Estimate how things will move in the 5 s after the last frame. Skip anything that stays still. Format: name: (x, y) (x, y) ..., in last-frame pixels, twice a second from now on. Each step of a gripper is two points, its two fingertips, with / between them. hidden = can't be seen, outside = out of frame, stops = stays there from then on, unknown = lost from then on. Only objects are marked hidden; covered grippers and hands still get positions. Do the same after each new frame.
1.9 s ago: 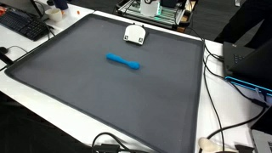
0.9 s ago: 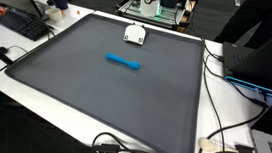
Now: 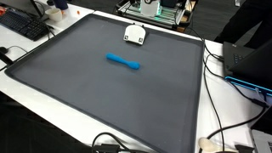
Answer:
white dough scraper: (134, 34) (134, 34) (134, 34) (134, 34) (134, 34) (134, 34) (134, 34) (133, 34) (132, 33) (135, 25) (134, 25)
gripper: (128, 1)/(133, 4) (135, 10)/(138, 16) (139, 17)/(140, 24) (142, 22)/(141, 29) (140, 27)/(139, 33) (139, 29)/(138, 35) (138, 33)/(137, 36) (137, 35)/(137, 35) (136, 34)/(136, 34) (138, 25)/(138, 26) (137, 23)/(138, 24)

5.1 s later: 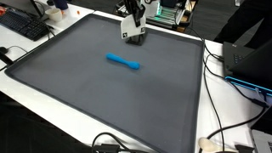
white dough scraper: (133, 26) (136, 36) (137, 43) (137, 43) (138, 46) (136, 51) (135, 55) (133, 58) (132, 60) stops
gripper: (137, 26)/(137, 26) (139, 34)/(140, 34) (139, 39)/(140, 39) (139, 40)/(140, 40) (140, 42)/(141, 43) (138, 48)/(139, 48) (136, 52)/(137, 52) (134, 55)/(135, 55) (134, 56)/(135, 56) stops

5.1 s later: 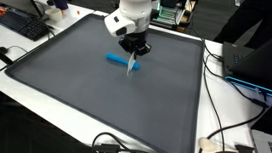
white dough scraper: (132, 62) (132, 62) (132, 62) (133, 61) (132, 60) (131, 59) (130, 56) (129, 52) (126, 48) stops
gripper: (134, 58)/(134, 58) (134, 58)/(134, 58) (134, 57)/(135, 57) (134, 55)/(135, 56) (134, 55)/(135, 55) (133, 54)/(134, 54) (133, 52)/(133, 52) (131, 47)/(132, 48) (127, 44)/(128, 44) stops

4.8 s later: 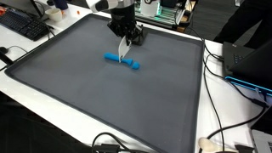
white dough scraper: (125, 48) (124, 51) (122, 54) (121, 57) (120, 59) (120, 60) (120, 61) (121, 59) (122, 58) (122, 57) (120, 55)
gripper: (126, 44)/(127, 44) (126, 46)/(127, 47) (124, 49)/(125, 49) (123, 52)/(124, 52) (122, 54)/(123, 54) (122, 56)/(123, 56) (122, 56)/(123, 56) (123, 54)/(124, 54) (124, 53)/(124, 53) (124, 52)/(125, 52) (122, 50)/(123, 50)

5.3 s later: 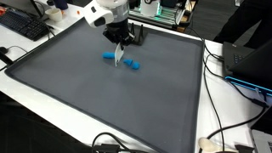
white dough scraper: (119, 54) (116, 51) (114, 50) (114, 51) (114, 53) (114, 55) (114, 57) (114, 57) (115, 56) (115, 53) (116, 51)
gripper: (121, 49)/(122, 49) (118, 46)/(119, 46) (115, 45)/(116, 45) (116, 46)/(117, 46) (116, 49)/(117, 49) (116, 51)/(117, 51) (116, 52)/(117, 52) (116, 52)/(117, 52) (117, 50)/(118, 50) (117, 49)/(118, 49) (117, 46)/(118, 46)

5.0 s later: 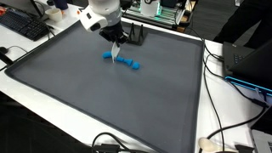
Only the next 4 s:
white dough scraper: (116, 51) (113, 47) (110, 47) (109, 48) (108, 51) stops
gripper: (117, 46)/(118, 46) (115, 42)/(116, 42) (112, 41)/(112, 41) (110, 43)/(111, 43) (108, 46)/(108, 46) stops

